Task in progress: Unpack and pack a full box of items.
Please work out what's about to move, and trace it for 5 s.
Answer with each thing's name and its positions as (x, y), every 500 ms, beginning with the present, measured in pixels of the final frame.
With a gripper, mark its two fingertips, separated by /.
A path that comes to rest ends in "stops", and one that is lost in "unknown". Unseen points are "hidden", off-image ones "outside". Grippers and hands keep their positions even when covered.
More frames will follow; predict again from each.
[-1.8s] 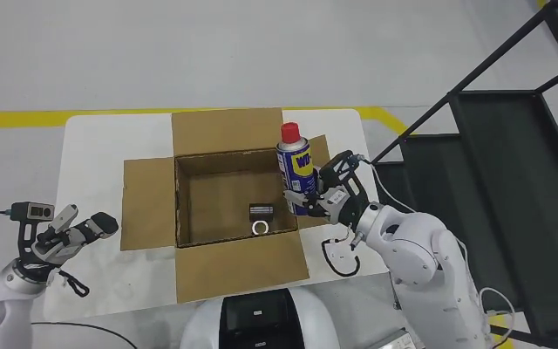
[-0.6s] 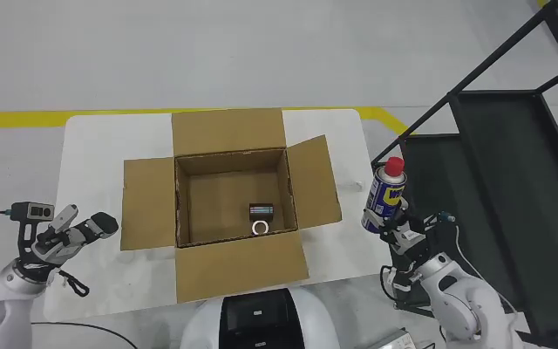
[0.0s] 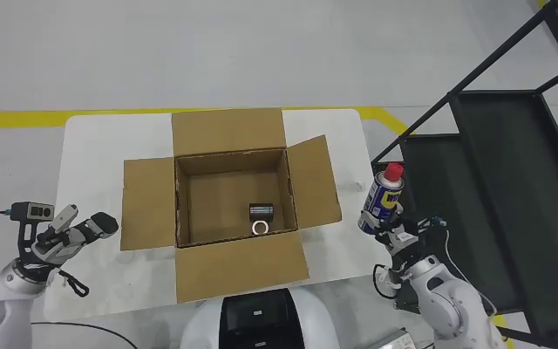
blue WD-40 spray can with red cap: (381, 199) (371, 211) (367, 216) (366, 218) (365, 212) (364, 202) (365, 200) stops
robot's right gripper: (363, 210)/(383, 202) (353, 225)/(373, 217) (351, 221)/(371, 215) (350, 223)/(370, 217) (349, 216)/(369, 213) (349, 203)/(368, 201) (350, 196)/(370, 194) (345, 202)/(380, 199) (349, 204)/(388, 197) (345, 199)/(391, 182) (283, 213)/(320, 172)

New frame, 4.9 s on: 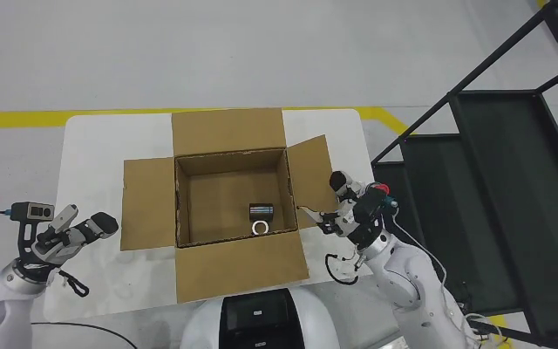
robot's right gripper: (296, 211)/(334, 172) (264, 213)/(299, 173) (264, 213)/(299, 173) (264, 213)/(299, 173) (239, 217)/(264, 170) (241, 245)/(251, 193) (241, 245)/(251, 193) (248, 233)/(260, 185) (253, 232)/(262, 186) (252, 228)/(257, 192) (255, 228)/(257, 197)

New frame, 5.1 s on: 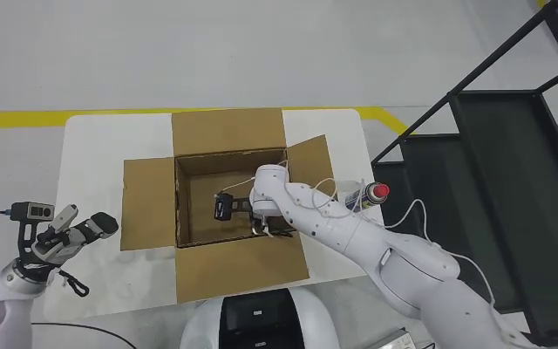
dark metal cylinder: hidden hidden hidden hidden hidden hidden (257, 171) (283, 163) (296, 165) stops
robot's right gripper: (255, 226)/(257, 198) (251, 213)/(253, 198) (240, 208)/(243, 192) (237, 206)/(240, 189) (237, 206)/(240, 189) (237, 205)/(240, 189) (248, 177)/(256, 160) (286, 174)/(299, 157) stops

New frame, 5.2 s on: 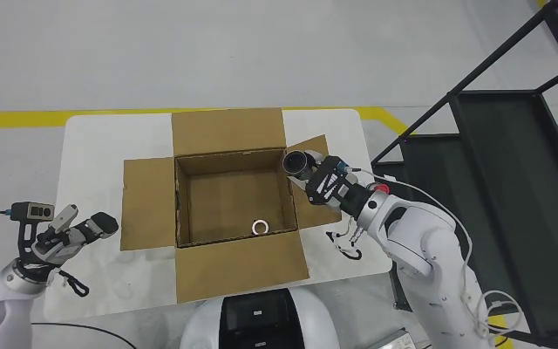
dark metal cylinder: (296, 165) (296, 165) (296, 165) (296, 165) (296, 165) (296, 165) (296, 165) (301, 165) (331, 166) (362, 209) (367, 232)
robot's right gripper: (289, 175)/(302, 157) (289, 175)/(302, 157) (289, 175)/(302, 157) (289, 175)/(302, 157) (289, 175)/(302, 157) (289, 175)/(302, 157) (289, 175)/(302, 157) (289, 175)/(302, 157) (310, 172)/(324, 154) (361, 218)/(373, 199) (360, 227)/(372, 209)

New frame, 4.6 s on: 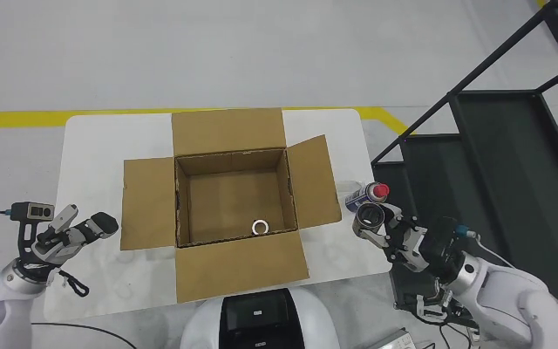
dark metal cylinder: (369, 220) (367, 236) (365, 251) (362, 258) (357, 252) (355, 244) (354, 235) (352, 229) (350, 228) (350, 231) (350, 233)
robot's right gripper: (360, 227)/(372, 209) (360, 227)/(372, 208) (370, 253)/(381, 239) (345, 266)/(355, 252) (345, 265)/(355, 250) (351, 250)/(362, 239) (348, 236)/(360, 228) (347, 228)/(359, 221) (339, 234)/(363, 220) (335, 253)/(369, 225) (317, 270)/(347, 225)

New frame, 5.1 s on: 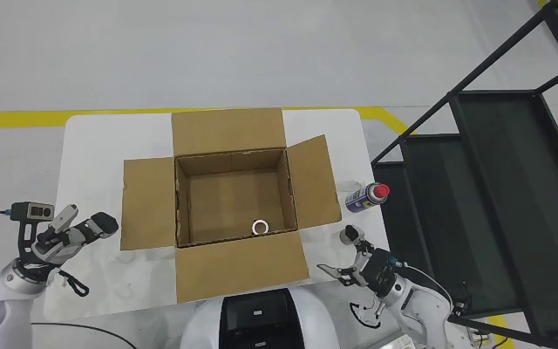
robot's right gripper: (317, 269)/(348, 224) (320, 258)/(353, 215) (285, 245)/(309, 188) (248, 233)/(269, 181) (248, 233)/(269, 182) (248, 233)/(269, 182) (248, 233)/(269, 182) (248, 233)/(269, 182) (252, 230)/(273, 180) (247, 231)/(262, 182) (252, 235)/(260, 188)

